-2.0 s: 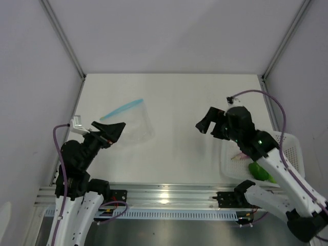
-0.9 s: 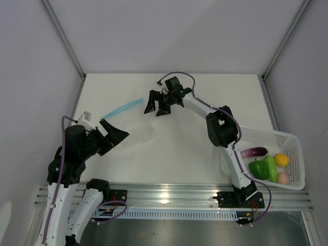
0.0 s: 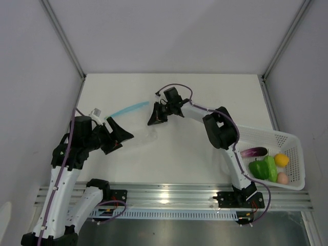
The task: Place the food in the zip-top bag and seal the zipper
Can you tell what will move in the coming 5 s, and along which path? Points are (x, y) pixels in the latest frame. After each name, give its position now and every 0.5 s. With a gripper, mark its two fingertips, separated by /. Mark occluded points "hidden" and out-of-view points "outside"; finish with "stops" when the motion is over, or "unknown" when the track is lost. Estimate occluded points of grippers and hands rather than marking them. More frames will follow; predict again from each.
clear zip-top bag with blue zipper: (133, 125) (159, 120) (166, 127) (167, 129) (167, 130) (167, 132) (168, 131) (161, 124) (157, 122) (161, 128) (161, 128)
robot's left gripper: (122, 144)/(132, 135) (134, 130)/(142, 115) (141, 130)/(147, 113) (143, 131)/(148, 113) (144, 129)/(149, 111) (145, 128)/(149, 112) (153, 120)/(153, 120) (151, 107)/(151, 107) (157, 118)/(157, 118) (166, 130)/(166, 130) (173, 128)/(173, 128)
robot's right gripper: (149, 124)/(149, 124) (167, 119)/(167, 119) (177, 131)/(177, 131) (179, 133)/(179, 133) (180, 135)/(180, 135) (180, 137)/(180, 137) (180, 136)/(180, 136) (177, 137)/(189, 129) (215, 117)/(230, 123) (235, 135)/(246, 144) (243, 146)/(253, 156)

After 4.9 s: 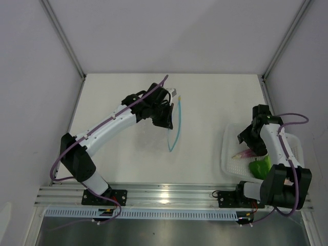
clear zip-top bag with blue zipper: (160, 128) (162, 129) (164, 129) (165, 128) (165, 128) (165, 130) (168, 136) (170, 139) (170, 138) (167, 141) (165, 142)
purple eggplant: (251, 153) (249, 152) (246, 146) (211, 132) (189, 131) (183, 137) (179, 137) (172, 138) (165, 140) (162, 142) (160, 142)
robot's left gripper: (172, 128)/(172, 128) (174, 130)/(174, 130) (177, 129)/(177, 129) (178, 128)/(178, 128) (178, 128)/(178, 128) (176, 126)/(176, 126) (179, 130)/(179, 130) (180, 130)/(180, 130) (180, 130)/(180, 130) (177, 140)/(177, 140) (178, 139)/(178, 139)
robot's right gripper: (242, 144)/(252, 154) (245, 147)/(252, 156) (242, 145)/(246, 150) (206, 124)/(210, 126) (183, 134)/(185, 137) (183, 139)/(185, 143) (181, 127)/(184, 131) (179, 129)/(189, 135) (218, 118)/(228, 126) (249, 140)/(265, 155) (251, 150)/(266, 164)

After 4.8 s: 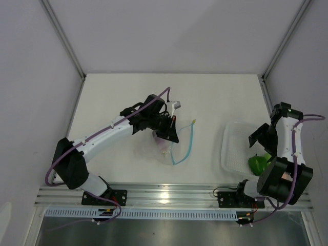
purple eggplant: (161, 143) (159, 140) (156, 137) (156, 136) (156, 137) (156, 138) (156, 139) (156, 139) (158, 140) (161, 139) (161, 138)
dark green bell pepper: (258, 166) (259, 166) (260, 166) (261, 159) (261, 151) (261, 151) (262, 150) (253, 144) (217, 120) (185, 133) (184, 136)
light green gourd: (270, 166) hidden hidden hidden (281, 164) (281, 164) hidden hidden hidden hidden hidden
brown egg: (282, 177) hidden hidden hidden hidden hidden hidden hidden (272, 173) stops
robot's left gripper: (178, 141)/(178, 141) (175, 137)/(175, 137) (173, 136)/(173, 136) (174, 134)/(174, 134) (173, 137)/(173, 137) (172, 139)/(172, 139) (171, 140)/(171, 140) (171, 140)/(171, 140) (174, 139)/(174, 139) (177, 136)/(177, 136) (177, 134)/(177, 134)
robot's right gripper: (252, 148)/(267, 162) (249, 153)/(263, 167) (248, 163)/(259, 175) (250, 160)/(253, 162) (247, 140)/(261, 153) (261, 144)/(273, 159) (260, 145)/(271, 158) (255, 140)/(265, 151) (206, 113)/(217, 118) (178, 131)/(188, 132) (176, 132)/(188, 133)

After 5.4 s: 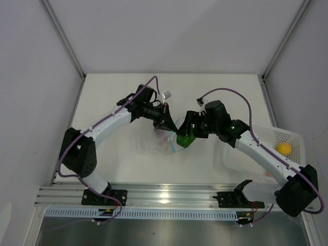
dark green bell pepper: (186, 137) (169, 136) (167, 135) (166, 134) (166, 133) (165, 131) (165, 131) (165, 131) (165, 131) (164, 131) (162, 134)
brown egg: (272, 173) (272, 173) (272, 173) (272, 173) hidden hidden hidden hidden (261, 144) (218, 123) (187, 133)
robot's left gripper: (178, 131)/(178, 131) (181, 126)/(181, 126) (178, 130)/(178, 130) (177, 132)/(177, 132) (176, 135)/(176, 135) (174, 138)/(174, 138) (174, 137)/(174, 137) (174, 137)/(174, 137) (174, 137)/(174, 137) (174, 136)/(174, 136) (176, 131)/(176, 131)
robot's right gripper: (177, 133)/(189, 134) (178, 135)/(193, 136) (202, 113)/(218, 120) (253, 141)/(265, 157) (268, 159)/(277, 175) (270, 165)/(277, 180) (270, 166)/(275, 178) (268, 165)/(272, 173) (263, 140)/(268, 148) (210, 118)/(218, 122) (182, 128)/(189, 129)

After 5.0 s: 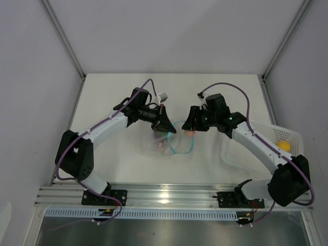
purple eggplant: (159, 142) (156, 145) (156, 145) (155, 145) (154, 145) (153, 144) (152, 143) (151, 143) (151, 143) (151, 144) (154, 144)
light green gourd: hidden hidden hidden (277, 161) hidden hidden hidden hidden (262, 154) (245, 129) (210, 119)
brown egg: (190, 132) (165, 146) (166, 147) (165, 147) (163, 147) (162, 146) (161, 146) (160, 146) (160, 146) (160, 146) (164, 146)
robot's right gripper: (183, 128)/(190, 128) (175, 131)/(188, 131) (189, 118)/(205, 120) (248, 125)/(265, 135) (264, 144)/(283, 152) (266, 149)/(285, 155) (267, 152)/(284, 157) (270, 152)/(274, 154) (261, 145)/(266, 146) (242, 115)/(247, 116) (205, 105)/(209, 105)

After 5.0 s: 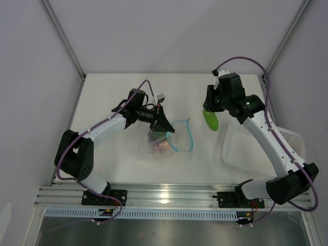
clear zip-top bag with blue zipper: (166, 140) (169, 141) (171, 141) (173, 141) (180, 141) (177, 139) (176, 138) (176, 139) stops
white plastic basket: (264, 151) (264, 151) (264, 151) (264, 151) (264, 151) (264, 151) (264, 151) (264, 151) (265, 150) (263, 143) (263, 141)
purple eggplant: (154, 144) (159, 145) (162, 146) (164, 146) (172, 150) (164, 153) stops
dark green bell pepper: (159, 135) (164, 136) (167, 136) (170, 136) (176, 141) (173, 138) stops
light green gourd: (211, 119) (195, 122) (186, 121) (182, 122) (180, 138) (177, 145) (177, 146) (177, 147) stops
brown egg: (164, 146) (169, 147) (172, 147) (174, 146) (178, 149) hidden hidden hidden hidden hidden hidden
robot's left gripper: (175, 131)/(175, 131) (178, 128)/(178, 128) (179, 126)/(179, 126) (179, 126)/(179, 126) (179, 123)/(179, 123) (179, 125)/(179, 125) (175, 130)/(175, 130) (174, 133)/(174, 133) (170, 133)/(170, 133) (169, 132)/(169, 132) (168, 136)/(168, 136)
robot's right gripper: (205, 105)/(209, 105) (179, 113)/(183, 112) (176, 109)/(180, 108) (176, 110)/(180, 108) (176, 118)/(188, 114) (188, 100)/(207, 101) (248, 106)/(264, 119) (267, 143)/(284, 153) (274, 143)/(291, 149) (272, 144)/(290, 149) (271, 137)/(288, 142)

